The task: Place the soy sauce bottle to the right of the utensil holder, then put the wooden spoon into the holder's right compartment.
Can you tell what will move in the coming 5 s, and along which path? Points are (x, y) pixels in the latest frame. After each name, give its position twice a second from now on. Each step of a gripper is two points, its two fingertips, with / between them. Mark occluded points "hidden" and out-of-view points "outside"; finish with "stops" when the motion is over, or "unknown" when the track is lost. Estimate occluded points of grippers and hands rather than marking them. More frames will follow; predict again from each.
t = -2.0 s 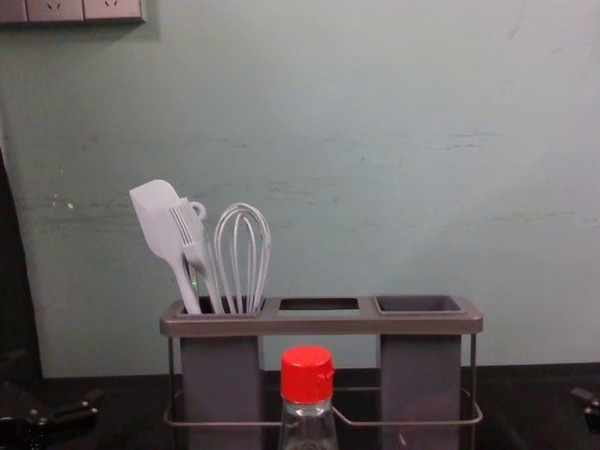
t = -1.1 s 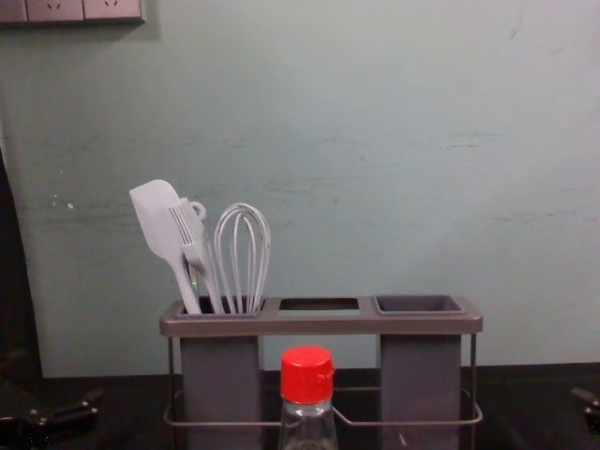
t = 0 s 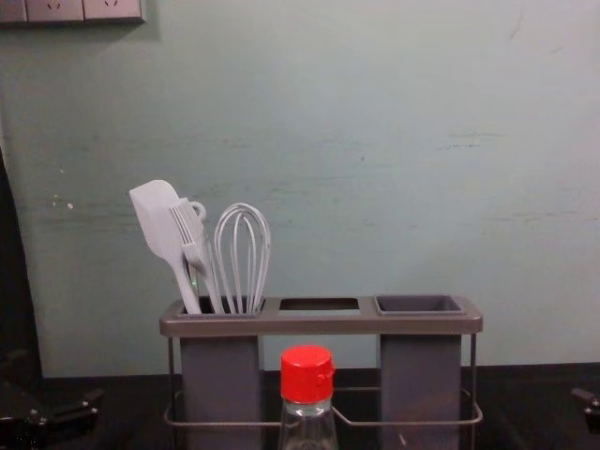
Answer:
robot's right gripper: (580, 400)/outside (580, 400)/outside (580, 400)/outside (580, 400)/outside (580, 400)/outside (584, 390)/outside outside outside (525, 357)/(568, 307) (378, 404)/(424, 346) (307, 420)/(356, 358)

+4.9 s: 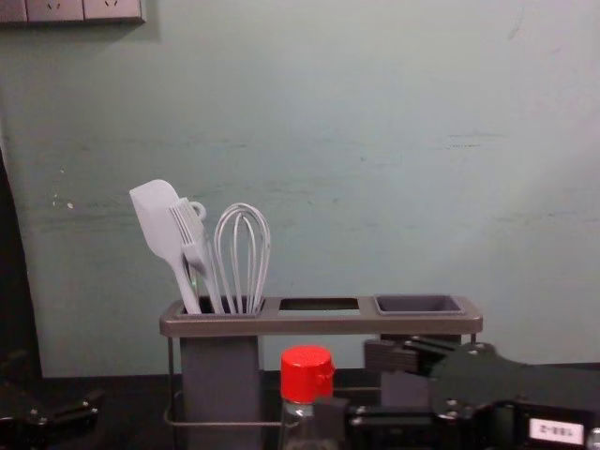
soy sauce bottle with red cap: (307, 405) (307, 405) (307, 405) (307, 405) (307, 405) (307, 405) (307, 405) (310, 402) (352, 385) (508, 374) (584, 374)
robot's right gripper: (323, 417)/(371, 356) (275, 422)/(327, 359) (266, 402)/(319, 344) (258, 401)/(312, 345) (252, 404)/(306, 346) (246, 402)/(302, 342) (255, 389)/(292, 350) (266, 380)/(287, 357) (289, 335)/(311, 313) (452, 297)/(470, 276) (560, 290)/(579, 273)

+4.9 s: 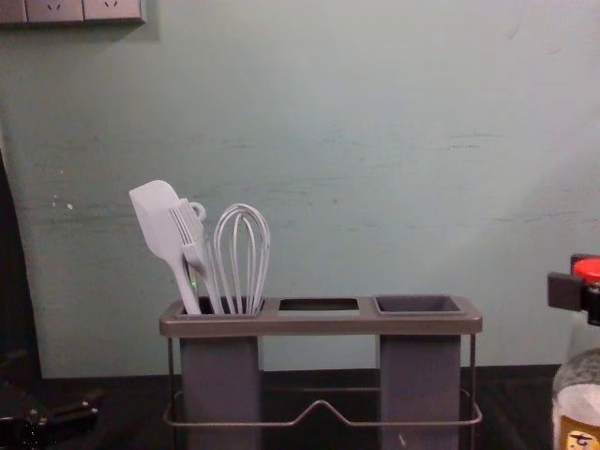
soy sauce bottle with red cap: (583, 373) (589, 377) (571, 376) (554, 374) (549, 377) (547, 376) (547, 373) (545, 375) stops
robot's right gripper: (550, 288)/(569, 270) (568, 293)/(588, 278) (537, 278)/(556, 266) (515, 291)/(535, 280) (510, 309)/(530, 298) (512, 305)/(532, 294) (512, 283)/(532, 273) (513, 287)/(533, 279) (509, 300)/(529, 291) (508, 304)/(528, 295) (503, 306)/(531, 292)

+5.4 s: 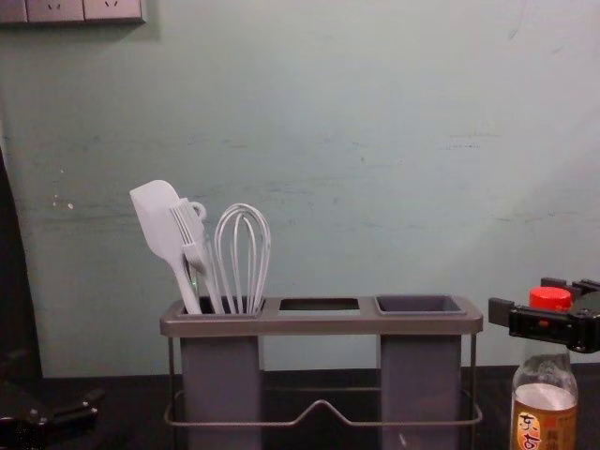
robot's right gripper: (494, 310)/(542, 288) (503, 296)/(555, 269) (517, 264)/(569, 227) (530, 255)/(586, 216) (524, 351)/(581, 303) outside outside outside outside outside outside

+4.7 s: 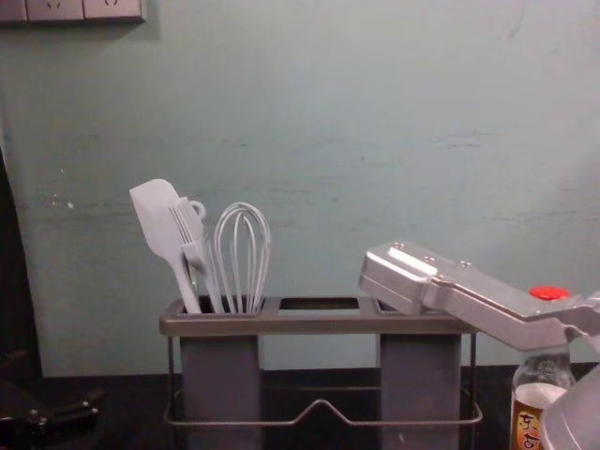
wooden spoon: hidden hidden hidden hidden hidden hidden hidden (415, 387) (454, 303) (424, 197) (381, 183)
robot's right gripper: outside outside outside outside outside outside outside (363, 415)/(420, 364) (355, 260)/(409, 216) (340, 130)/(392, 96) (297, 137)/(343, 104)

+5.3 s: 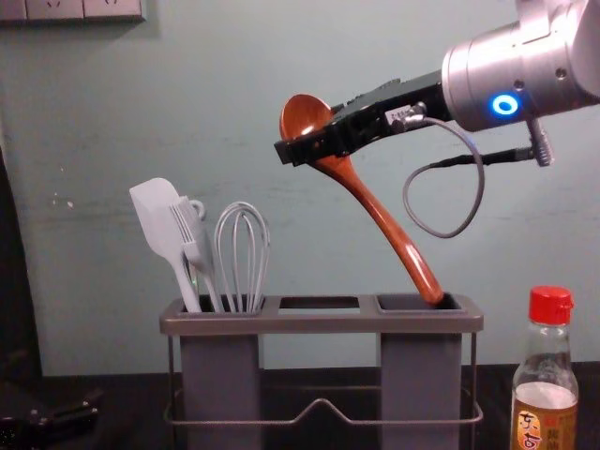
wooden spoon: (356, 188) (359, 194) (365, 203) (372, 203) (383, 195) (398, 197) (412, 198) (407, 223) (397, 252) (397, 268) (398, 280)
robot's right gripper: (285, 153)/(329, 120) (287, 159)/(331, 126) (293, 167)/(337, 134) (302, 168)/(347, 134) (323, 146)/(369, 111) (352, 144)/(399, 107) (379, 155)/(427, 120) (369, 190)/(416, 156) (364, 216)/(410, 182) (365, 239)/(411, 204) (368, 248)/(414, 213)

